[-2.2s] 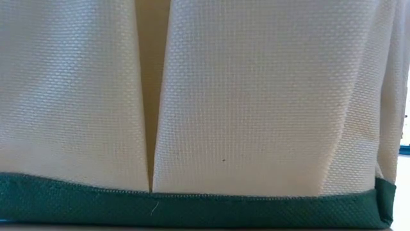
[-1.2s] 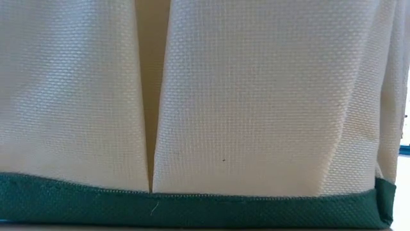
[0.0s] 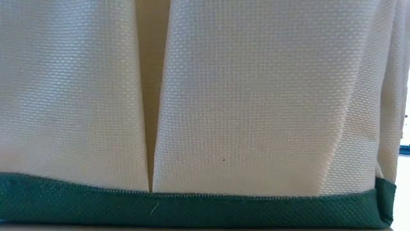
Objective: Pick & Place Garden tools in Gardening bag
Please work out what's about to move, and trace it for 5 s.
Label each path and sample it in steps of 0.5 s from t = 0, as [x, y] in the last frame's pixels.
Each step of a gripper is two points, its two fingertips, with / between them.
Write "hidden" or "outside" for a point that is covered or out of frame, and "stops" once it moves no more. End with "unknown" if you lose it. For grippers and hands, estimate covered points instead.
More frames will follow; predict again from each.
beige and green gardening bag: [173, 32] [173, 32] [183, 31] [229, 27] [252, 34] [275, 42] [301, 40] [296, 39] [282, 42] [211, 42] [192, 55]
robot's left gripper: [157, 28]/[144, 11] [156, 29]/[144, 11] [154, 28]/[140, 7] [154, 27]/[140, 7] [154, 27]/[141, 7] [154, 28]/[140, 8] [154, 28]/[140, 8] [152, 31]/[138, 11] [152, 31]/[138, 11] [151, 31]/[136, 11] [148, 35]/[133, 15]
robot's right gripper: outside outside outside outside [253, 17]/[252, 22] outside outside outside outside/[250, 3] outside/[211, 17] [195, 12]/[187, 55]

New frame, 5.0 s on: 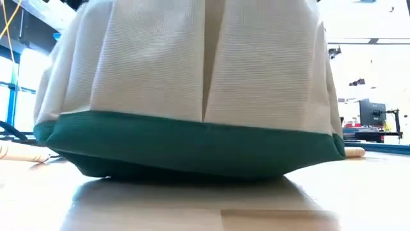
beige and green gardening bag: [192, 55] [199, 58] [191, 80] [196, 96] [199, 97] stops
robot's left gripper: [148, 35]/[133, 15] [147, 38]/[133, 20] [146, 37]/[131, 18] [146, 37]/[131, 18] [146, 37]/[130, 18] [143, 37]/[125, 16] [141, 37]/[123, 16] [140, 38]/[122, 17] [140, 38]/[121, 16] [138, 40]/[120, 18] [138, 41]/[119, 19]
robot's right gripper: [195, 12]/[187, 55] outside/[189, 27] [188, 9]/[184, 44] [189, 50]/[187, 65] [189, 13]/[188, 39] [186, 8]/[187, 36] [177, 13]/[184, 44] [169, 6]/[180, 41] outside/[174, 30] outside/[174, 29] outside/[172, 19]

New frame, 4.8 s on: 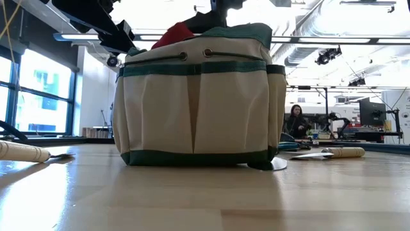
robot's left gripper: [138, 41]/[119, 19] [138, 41]/[119, 19] [138, 41]/[119, 19] [135, 44]/[117, 23] [135, 44]/[117, 23] [135, 44]/[117, 24] [133, 46]/[115, 25] [132, 47]/[113, 27] [133, 47]/[112, 28] [131, 50]/[112, 32] [127, 51]/[107, 31]
robot's right gripper: outside/[173, 26] [167, 2]/[171, 18] [167, 13]/[170, 25] [174, 33]/[177, 41] [178, 39]/[179, 42] [177, 20]/[177, 20] [218, 16]/[218, 16] [267, 56]/[267, 56] [278, 83]/[284, 85] [283, 118]/[291, 119] [280, 122]/[287, 123]

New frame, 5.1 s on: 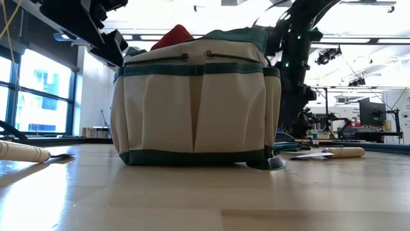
green-handled pruning shears: [286, 147] [286, 147] [286, 147] [286, 147] [285, 147] [286, 147] [288, 146] [285, 145] [290, 113] [303, 74] [308, 39]
robot's left gripper: [125, 53]/[105, 33] [118, 55]/[100, 31] [120, 54]/[103, 30] [122, 53]/[104, 28] [121, 53]/[104, 28] [122, 52]/[106, 28] [123, 53]/[107, 30] [125, 55]/[110, 33] [126, 54]/[111, 33] [127, 55]/[113, 34] [128, 60]/[115, 40]
robot's right gripper: [279, 127]/[286, 128] [281, 136]/[288, 135] [286, 138]/[293, 137] [285, 138]/[292, 137] [283, 152]/[290, 150] [284, 153]/[288, 151] [286, 152]/[287, 152] [282, 149]/[283, 149] [275, 112]/[276, 112] [278, 72]/[279, 73] [278, 33]/[277, 35]

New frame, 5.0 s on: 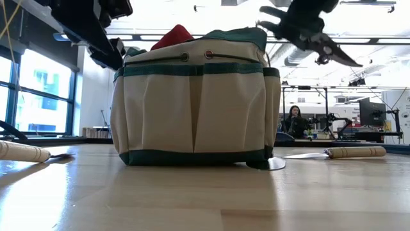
green-handled pruning shears: [308, 39] [306, 8] [301, 4] [295, 3] [289, 3] [284, 2] [280, 1] [275, 4] [266, 24] [259, 34] [254, 42]
robot's left gripper: [128, 60]/[115, 40] [133, 66]/[120, 46] [132, 67]/[120, 48] [132, 68]/[120, 48] [133, 67]/[121, 47] [134, 66]/[122, 46] [136, 67]/[126, 50] stops
robot's right gripper: [278, 33]/[277, 35] outside outside outside outside outside outside outside outside outside/[247, 1] [242, 24]/[241, 27]

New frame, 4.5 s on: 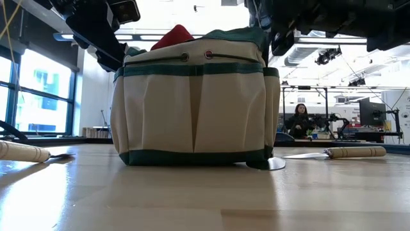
green-handled pruning shears: [259, 34] [254, 42] [250, 50] [248, 59] [249, 69] [252, 72] [253, 71] hidden hidden hidden hidden
robot's left gripper: [137, 67]/[128, 48] [137, 67]/[128, 49] [137, 67]/[128, 48] [138, 67]/[130, 50] [138, 67]/[130, 50] [138, 67]/[130, 50] [138, 67]/[130, 50] [138, 67]/[130, 50] [136, 67]/[126, 48] [131, 71]/[122, 53] [122, 49]/[111, 31]
robot's right gripper: outside/[247, 1] [242, 24]/[241, 27] [236, 40]/[235, 43] [236, 48]/[235, 51] [238, 65]/[237, 67] [240, 69]/[238, 74] [241, 66]/[237, 74] [242, 62]/[236, 78] [252, 67]/[246, 82] [270, 41]/[264, 59] [267, 35]/[262, 55]

